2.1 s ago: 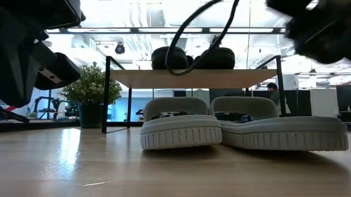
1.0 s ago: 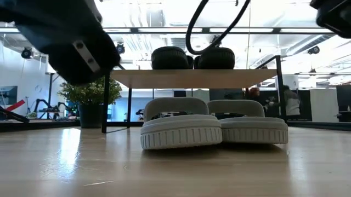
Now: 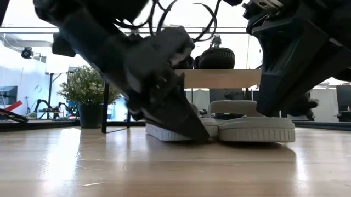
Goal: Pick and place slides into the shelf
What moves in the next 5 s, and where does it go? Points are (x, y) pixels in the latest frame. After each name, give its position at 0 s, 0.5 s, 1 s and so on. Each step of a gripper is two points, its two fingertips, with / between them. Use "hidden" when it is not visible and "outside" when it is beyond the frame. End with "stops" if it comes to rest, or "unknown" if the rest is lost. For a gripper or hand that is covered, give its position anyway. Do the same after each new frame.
light gray slide sandal: (181, 123) (173, 120) (173, 120) (173, 120) (173, 120) (173, 120) (173, 120) (186, 121) (197, 121) stops
light gray slide sandal: (249, 123) (249, 123) (249, 123) (238, 122) (226, 121) (224, 120) (224, 120) (228, 120) (236, 120) stops
robot's left gripper: (202, 134)/(202, 134) (166, 119)/(166, 119) (104, 84)/(104, 84) (98, 75)/(98, 75) (101, 90)/(101, 90) (113, 118)/(113, 118) (136, 117)/(136, 117) (154, 123)/(154, 123) (146, 94)/(146, 94) (94, 41)/(94, 41) (86, 40)/(86, 40)
robot's right gripper: (263, 115)/(263, 115) (289, 125)/(289, 125) (284, 145)/(284, 145) (237, 131)/(237, 131) (237, 60)/(237, 60) (316, 7)/(316, 7) (311, 26)/(311, 26) (297, 19)/(297, 19) (345, 45)/(345, 45) (300, 124)/(300, 124) (276, 131)/(276, 131)

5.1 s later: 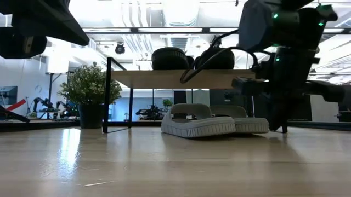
light gray slide sandal: (197, 121) (185, 120) (181, 120) (177, 120) (173, 120) (174, 120) (176, 120) stops
light gray slide sandal: (236, 120) (226, 120) (224, 120) (221, 120) stops
robot's left gripper: (85, 40)/(85, 40) (84, 42)/(84, 42) (85, 41)/(85, 41) (85, 41)/(85, 41) (101, 58)/(101, 58) (165, 108)/(165, 108) (176, 113)/(176, 113) (183, 89)/(183, 89) (99, 42)/(99, 42) (77, 62)/(77, 62) (71, 79)/(71, 79)
robot's right gripper: (272, 131)/(272, 131) (244, 118)/(244, 118) (260, 124)/(260, 124) (245, 134)/(245, 134) (288, 101)/(288, 101) (322, 55)/(322, 55) (322, 52)/(322, 52) (321, 57)/(321, 57) (245, 88)/(245, 88) (219, 113)/(220, 113) (220, 128)/(220, 128)

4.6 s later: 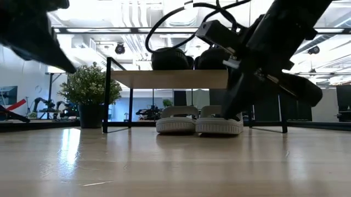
wooden shelf with black metal frame: (195, 89) (195, 89) (195, 89) (195, 89) (195, 89) (195, 89) (196, 83) (198, 78) (189, 82) stops
black slide sandal: (172, 59) (172, 59) (172, 59) (172, 59) (172, 59) (172, 59) (177, 47) (181, 35) (168, 45) stops
black slide sandal: (215, 59) (215, 59) (215, 59) (215, 59) (215, 59) (215, 59) (222, 50) (229, 42) (217, 48) stops
robot's left gripper: (73, 69)/(73, 69) (71, 79)/(71, 79) (71, 79)/(71, 79) (82, 70)/(82, 70) (138, 85)/(138, 85) (168, 116)/(168, 116) (175, 122)/(175, 122) (197, 96)/(197, 96) (175, 116)/(175, 116) (166, 143)/(166, 143) (165, 100)/(165, 100)
robot's right gripper: (221, 117)/(221, 117) (222, 131)/(222, 131) (237, 126)/(237, 126) (209, 94)/(209, 94) (240, 38)/(240, 38) (284, 18)/(284, 18) (286, 25)/(286, 25) (282, 33)/(282, 33) (287, 40)/(287, 40) (291, 42)/(291, 42) (290, 42)/(290, 42)

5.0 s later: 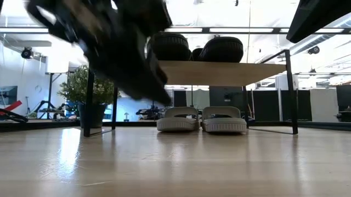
wooden shelf with black metal frame: (191, 84) (191, 84) (194, 84) (203, 86) (206, 87) stops
black slide sandal: (169, 47) (169, 47) (172, 49) (180, 53) (183, 55) stops
black slide sandal: (218, 50) (218, 50) (220, 51) (226, 54) stops
robot's left gripper: (165, 100)/(165, 100) (77, 74)/(77, 74) (100, 95)/(100, 95) (126, 95)/(126, 95) (117, 60)/(117, 60) (82, 45)/(82, 45) (77, 64)/(77, 64) (78, 65)/(78, 65) (79, 66)/(79, 66) (108, 77)/(108, 77) (128, 84)/(128, 84)
robot's right gripper: (290, 42)/(290, 42) (289, 49)/(289, 49) (281, 55)/(281, 55) (280, 54)/(280, 54) (291, 82)/(291, 82) (230, 125)/(230, 125) (218, 129)/(218, 129) (220, 126)/(220, 126) (218, 123)/(218, 123) (244, 98)/(244, 98) (250, 86)/(250, 86)

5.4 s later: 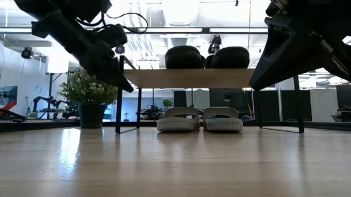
robot's left gripper: (132, 87)/(132, 87) (124, 64)/(124, 64) (151, 106)/(151, 106) (155, 114)/(155, 114) (158, 119)/(158, 119) (173, 113)/(173, 113) (170, 73)/(170, 73) (115, 38)/(115, 38) (116, 67)/(116, 67) (124, 82)/(124, 82) (135, 93)/(135, 93)
robot's right gripper: (251, 88)/(251, 88) (249, 88)/(249, 88) (265, 88)/(265, 88) (325, 84)/(325, 84) (331, 82)/(331, 82) (331, 82)/(331, 82) (325, 79)/(325, 79) (272, 48)/(272, 48) (277, 42)/(277, 42) (284, 42)/(284, 42) (286, 43)/(286, 43)

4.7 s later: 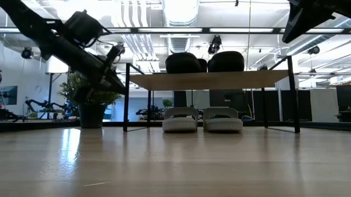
wooden shelf with black metal frame: (211, 91) (214, 90) (214, 90) (214, 90) (214, 90) (214, 90) (212, 90) (203, 90) stops
robot's left gripper: (127, 89)/(127, 89) (135, 96)/(135, 96) (128, 81)/(128, 81) (116, 64)/(116, 64) (116, 67)/(116, 67) (118, 67)/(118, 67) (118, 67)/(118, 67) (118, 66)/(118, 66) (111, 6)/(111, 6) outside outside
robot's right gripper: (284, 42)/(284, 42) (289, 45)/(289, 45) (295, 47)/(295, 47) (327, 51)/(327, 51) (312, 63)/(312, 63) (294, 70)/(294, 70) (278, 79)/(278, 79) (273, 80)/(273, 80) (266, 38)/(266, 38) outside outside

